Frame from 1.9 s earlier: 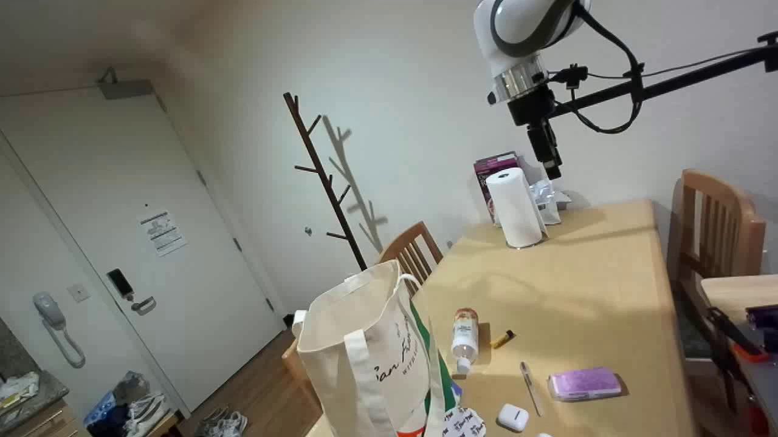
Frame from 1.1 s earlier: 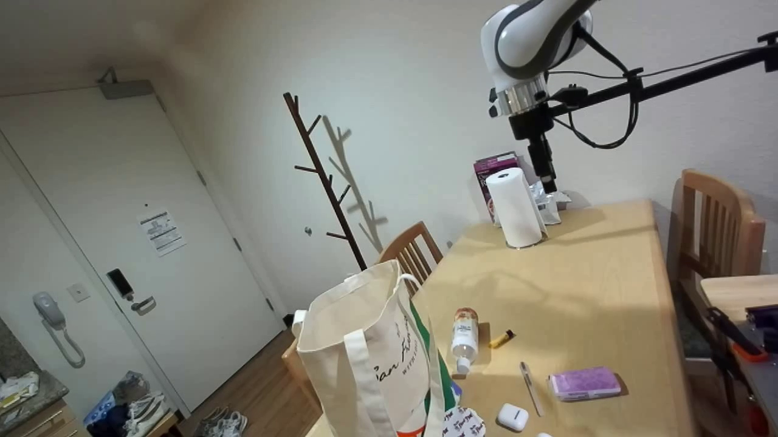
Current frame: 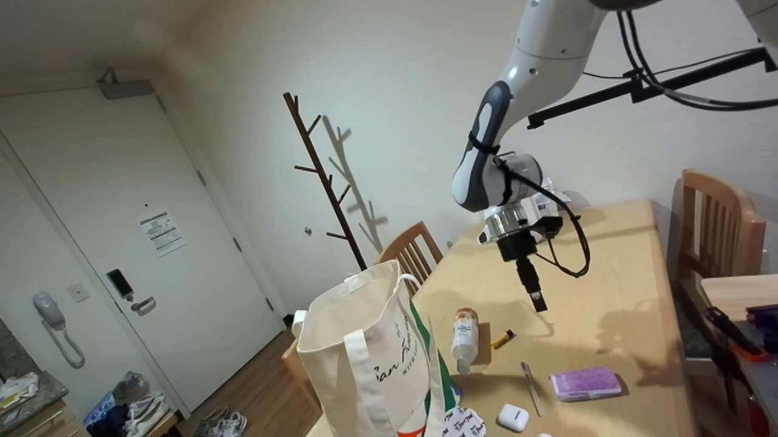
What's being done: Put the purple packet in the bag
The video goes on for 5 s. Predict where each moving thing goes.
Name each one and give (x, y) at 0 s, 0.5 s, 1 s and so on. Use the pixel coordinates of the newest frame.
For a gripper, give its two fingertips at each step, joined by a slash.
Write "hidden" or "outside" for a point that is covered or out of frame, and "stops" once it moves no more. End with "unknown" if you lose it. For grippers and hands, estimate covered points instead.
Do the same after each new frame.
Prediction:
purple packet: (585, 384) (585, 384) (585, 384) (585, 384) (587, 385) (590, 388) (603, 392) (613, 393) (618, 391) stops
gripper: (543, 308)/(543, 311) (544, 323)/(541, 329) (548, 326)/(547, 332) (552, 363)/(550, 382) (557, 373)/(557, 404) (554, 386)/(552, 422) (577, 413)/outside (608, 413)/outside (601, 412)/outside (607, 381)/(617, 427) (593, 370)/(605, 416)

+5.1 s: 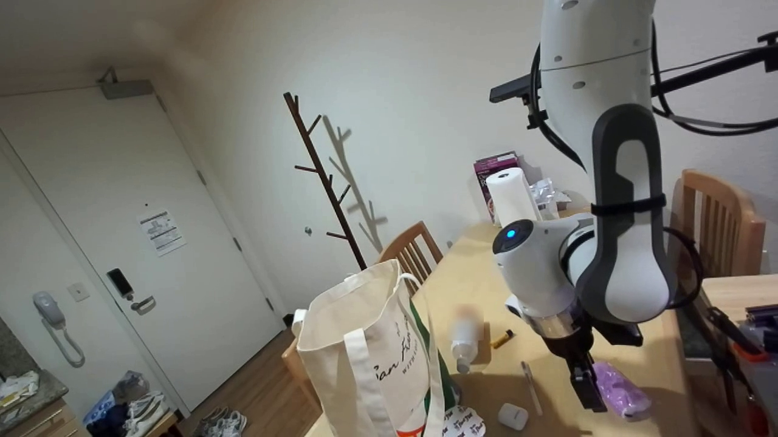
gripper: (590, 366)/(601, 409) (602, 363)/(590, 400) (610, 367)/(588, 401) (654, 394)/(614, 420) (670, 421)/(622, 433) (677, 419)/(623, 433) (677, 406)/(628, 424) (655, 392)/(626, 410) (643, 398)/(636, 406) (649, 394)/(646, 399) (666, 366)/(665, 372)

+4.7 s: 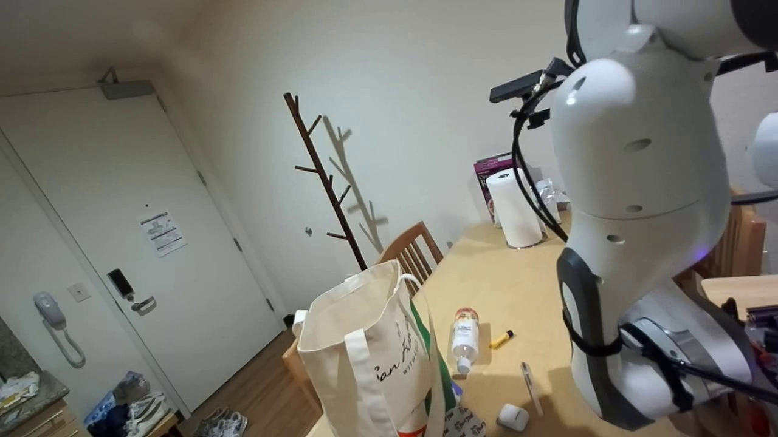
purple packet: hidden hidden hidden (502, 259) (493, 253) (453, 217) (403, 190) (356, 186) (309, 181) (325, 212) (351, 248)
gripper: (653, 381)/(650, 386) (670, 361)/(669, 366) (655, 360)/(655, 365) (552, 291)/(552, 296) (514, 255)/(513, 260) (474, 221)/(473, 226) (417, 175)/(417, 181) (397, 177)/(397, 182) (326, 171)/(326, 177) (345, 220)/(346, 224) (374, 248)/(376, 252)

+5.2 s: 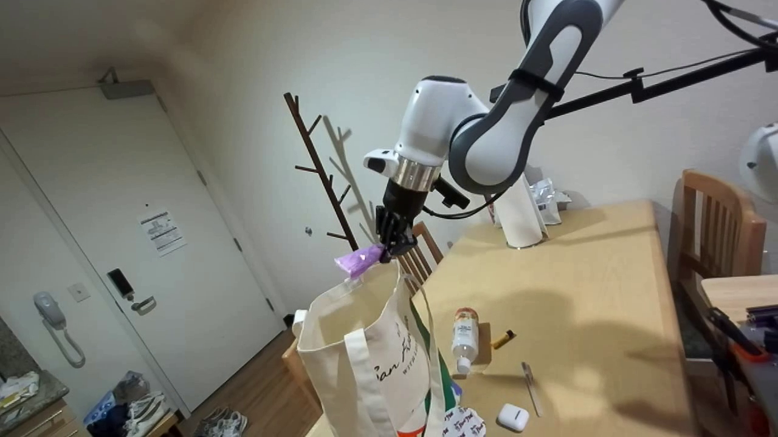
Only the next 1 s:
purple packet: (360, 260) (365, 273) (356, 305)
gripper: (382, 259)/(384, 263) (380, 269)/(383, 271) (357, 267)/(370, 277)

